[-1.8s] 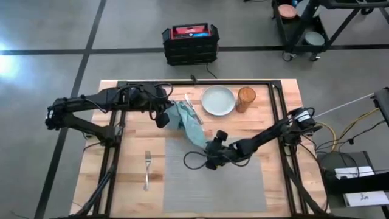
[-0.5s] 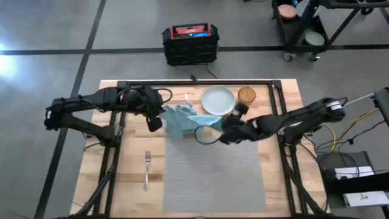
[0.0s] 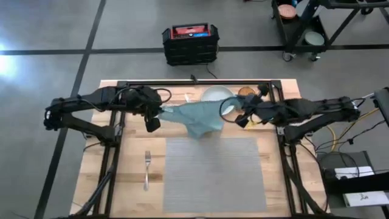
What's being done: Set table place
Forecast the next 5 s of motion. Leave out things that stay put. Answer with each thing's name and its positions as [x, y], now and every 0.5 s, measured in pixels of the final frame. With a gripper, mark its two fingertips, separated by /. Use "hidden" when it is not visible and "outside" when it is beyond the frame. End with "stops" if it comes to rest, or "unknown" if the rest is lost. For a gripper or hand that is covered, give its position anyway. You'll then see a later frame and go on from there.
light blue cloth napkin: [199, 116] [202, 104] [205, 104] [204, 100] [203, 111] [201, 125] [206, 148] [206, 159] [206, 170] [206, 177] [204, 171]
left gripper: [164, 110]/[163, 112] [160, 93]/[160, 95] [157, 86]/[157, 88] [157, 80]/[156, 83] [159, 101]/[158, 103] [161, 128]/[161, 130] [167, 167]/[166, 169] [167, 192]/[167, 195] [165, 208]/[165, 211] [164, 212]/[164, 215] [163, 192]/[163, 194]
right gripper: [236, 99]/[237, 101] [245, 82]/[246, 84] [250, 73]/[251, 75] [253, 69]/[254, 71] [252, 91]/[252, 93] [250, 119]/[250, 121] [246, 162]/[247, 164] [245, 188]/[246, 189] [249, 205]/[250, 207] [254, 214]/[255, 216] [248, 192]/[249, 194]

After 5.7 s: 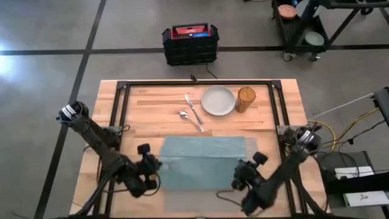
left gripper: [162, 163]/[162, 165] [163, 154]/[163, 156] [164, 146]/[164, 148] [165, 145]/[165, 147] [166, 144]/[166, 146] [165, 144]/[167, 148] [163, 142]/[166, 149] [164, 141]/[167, 149] [168, 142]/[170, 149] [169, 142]/[170, 149] [170, 137]/[170, 143]
right gripper: [239, 161]/[240, 162] [237, 153]/[237, 155] [235, 148]/[235, 150] [235, 147]/[236, 149] [234, 144]/[235, 146] [238, 139]/[237, 143] [240, 137]/[236, 144] [238, 138]/[234, 146] [236, 139]/[232, 148] stops

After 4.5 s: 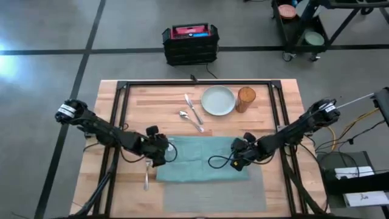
left gripper: [169, 142]/[170, 149] [170, 137]/[170, 143] [169, 141]/[170, 146] [170, 144]/[171, 150] [170, 146]/[171, 152] [172, 149]/[173, 160] [171, 147]/[172, 158] [167, 146]/[168, 154] stops
right gripper: [236, 139]/[232, 148] [235, 139]/[230, 148] [234, 140]/[229, 149] [231, 147]/[226, 155] [228, 152]/[224, 161] [227, 154]/[224, 162] [227, 154]/[224, 162] [227, 154]/[224, 162] [227, 154]/[224, 162] [228, 151]/[225, 159] [233, 143]/[229, 152]

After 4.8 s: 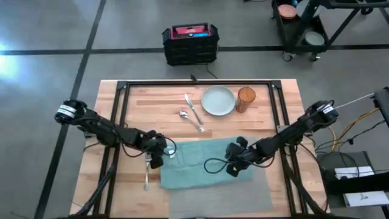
left gripper: [166, 145]/[168, 154] [166, 145]/[168, 154] [166, 145]/[168, 154] [166, 145]/[168, 154] [166, 145]/[168, 154] [166, 146]/[167, 153] [166, 147]/[167, 150] [166, 147]/[167, 149] [166, 144]/[166, 146] stops
right gripper: [230, 148]/[226, 156] [238, 136]/[234, 145] [238, 137]/[234, 147] [238, 138]/[234, 147] [238, 138]/[234, 147] [238, 138]/[234, 147] [238, 137]/[235, 143] [237, 137]/[236, 140] [238, 137]/[237, 138] stops

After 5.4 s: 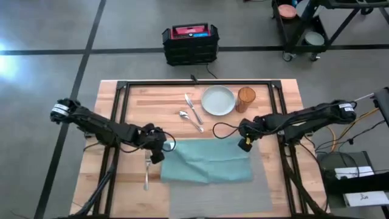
light blue cloth napkin: [207, 161] [207, 159] [207, 158] [207, 158] [207, 158] [207, 158] [207, 158] [207, 158] [207, 158] [204, 158] [199, 157]
left gripper: [166, 142]/[167, 144] [167, 139]/[168, 141] [168, 139]/[168, 141] [168, 139]/[168, 144] [166, 136]/[167, 143] [163, 132]/[164, 140] [165, 136]/[167, 142] [172, 136]/[174, 142] [174, 140]/[174, 142] [165, 140]/[165, 142] [161, 141]/[161, 142]
right gripper: [240, 134]/[239, 136] [243, 134]/[243, 136] [244, 133]/[243, 136] [241, 131]/[239, 139] [241, 137]/[238, 145] [244, 148]/[240, 156] [241, 150]/[238, 158] [239, 151]/[236, 158] stops

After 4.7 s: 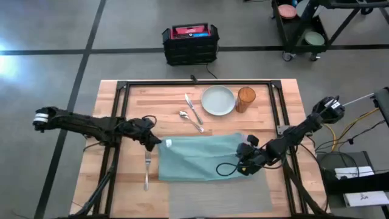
left gripper: [161, 141]/[161, 142] [159, 140]/[160, 143] [156, 144]/[158, 151] [163, 168]/[165, 177] [165, 170]/[166, 178] [168, 172]/[169, 178] [164, 175]/[165, 178] [165, 174]/[166, 178] [162, 175]/[163, 179] [188, 158]/[188, 168] [174, 167]/[176, 177]
right gripper: [238, 154]/[237, 156] [238, 154]/[237, 157] [237, 155]/[234, 161] [232, 160]/[229, 168] [236, 161]/[234, 168] [237, 162]/[235, 167] [238, 162]/[237, 165] [235, 164]/[234, 167] [236, 164]/[235, 169] [224, 160]/[224, 165] [231, 163]/[231, 170]

